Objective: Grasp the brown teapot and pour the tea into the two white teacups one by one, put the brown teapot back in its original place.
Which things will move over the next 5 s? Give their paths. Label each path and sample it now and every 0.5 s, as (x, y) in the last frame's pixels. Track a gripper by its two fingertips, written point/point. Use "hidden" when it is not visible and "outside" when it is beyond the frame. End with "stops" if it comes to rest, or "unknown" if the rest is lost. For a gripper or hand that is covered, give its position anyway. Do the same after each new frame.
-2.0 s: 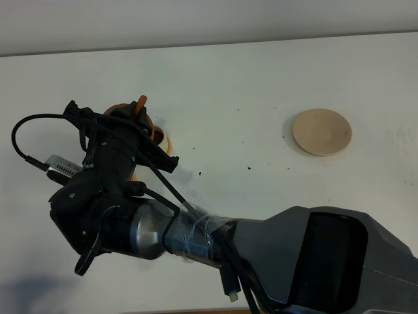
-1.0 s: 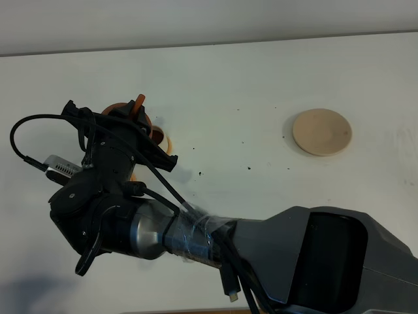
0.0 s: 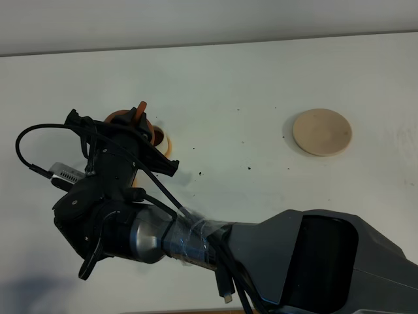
brown teapot: (129, 133) (128, 126) (128, 129) (129, 142) hidden (125, 156) (149, 153) (168, 157) (173, 175) (182, 143) (250, 80)
black robot gripper: (144, 113)/(135, 108) (144, 106)/(133, 101) (144, 109)/(134, 104) (150, 129)/(142, 122) (151, 149)/(148, 140) (156, 176)/(160, 167) (176, 176)/(183, 170) (192, 176)/(201, 170) (196, 192)/(204, 186) (205, 162)/(214, 157) (268, 105)/(278, 100)

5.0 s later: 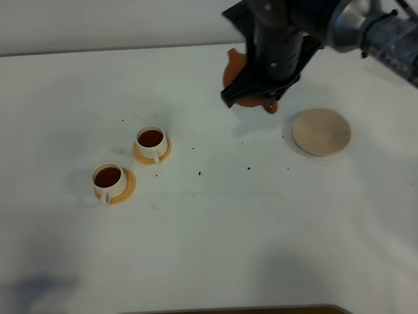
brown teapot: (250, 80) (298, 97) (323, 108) (319, 113) (318, 118) (320, 125) stops
black robot gripper: (268, 105)/(278, 100) (313, 120)/(324, 116) (337, 131)/(348, 128) (331, 138)/(342, 134) (330, 143)/(341, 140) (330, 149)/(342, 145) (331, 152)/(342, 150) (332, 153)/(355, 145) (355, 162)/(391, 149) (394, 281)/(417, 272) outside

